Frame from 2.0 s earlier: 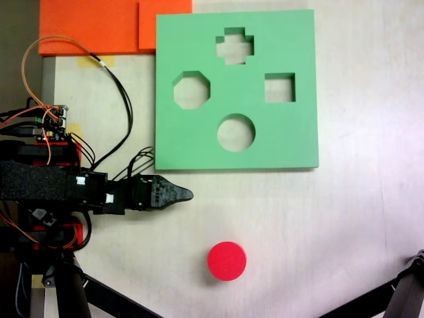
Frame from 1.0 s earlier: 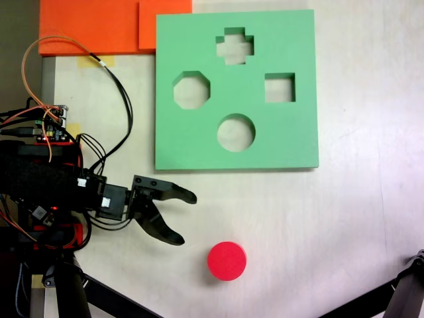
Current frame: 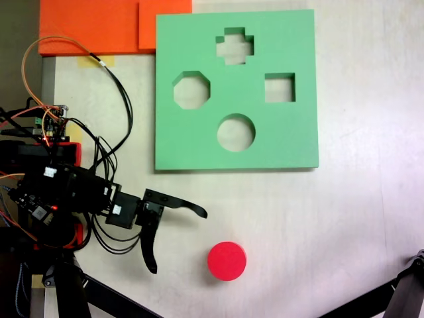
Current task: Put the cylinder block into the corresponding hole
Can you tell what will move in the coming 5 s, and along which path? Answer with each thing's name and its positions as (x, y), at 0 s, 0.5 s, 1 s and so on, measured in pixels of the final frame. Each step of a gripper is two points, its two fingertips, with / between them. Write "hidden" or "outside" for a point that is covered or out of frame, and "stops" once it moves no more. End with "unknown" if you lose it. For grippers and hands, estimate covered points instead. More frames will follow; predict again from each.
red cylinder block: (227, 261) (227, 261) (255, 259) (267, 258) (267, 258) (270, 259) (304, 251) (312, 249) (314, 248) (309, 236) (292, 208)
black robot gripper: (206, 216)/(155, 272) (242, 231)/(193, 285) (245, 228)/(223, 267) (253, 224)/(222, 271) (273, 227)/(229, 284) (295, 229)/(252, 287) (298, 228)/(282, 269) (309, 228)/(287, 277) (323, 226)/(301, 276) (323, 213)/(306, 262) (302, 185)/(292, 234)

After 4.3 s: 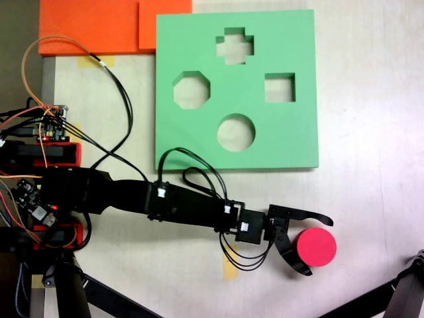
red cylinder block: (316, 247) (299, 219) (281, 191) (264, 162) (249, 130) (240, 115) (239, 125) (246, 125) stops
black robot gripper: (332, 225)/(311, 274) (311, 196)/(297, 245) (289, 168)/(283, 217) (268, 139)/(270, 188) (247, 107)/(259, 153) (236, 93)/(253, 138) (236, 103)/(250, 149) (243, 103)/(256, 146) (238, 105)/(252, 145) (233, 108)/(248, 147) (252, 100)/(263, 150)

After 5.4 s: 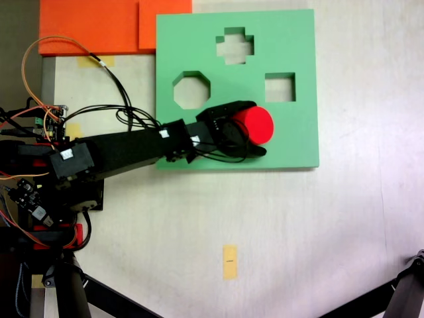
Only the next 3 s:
red cylinder block: (246, 128) (237, 125) (236, 128) stops
black robot gripper: (256, 104)/(266, 152) (234, 103)/(250, 146) (222, 114)/(238, 146) (213, 135)/(225, 153) (209, 185)/(210, 186) (192, 191)/(193, 191) (192, 191)/(193, 191)

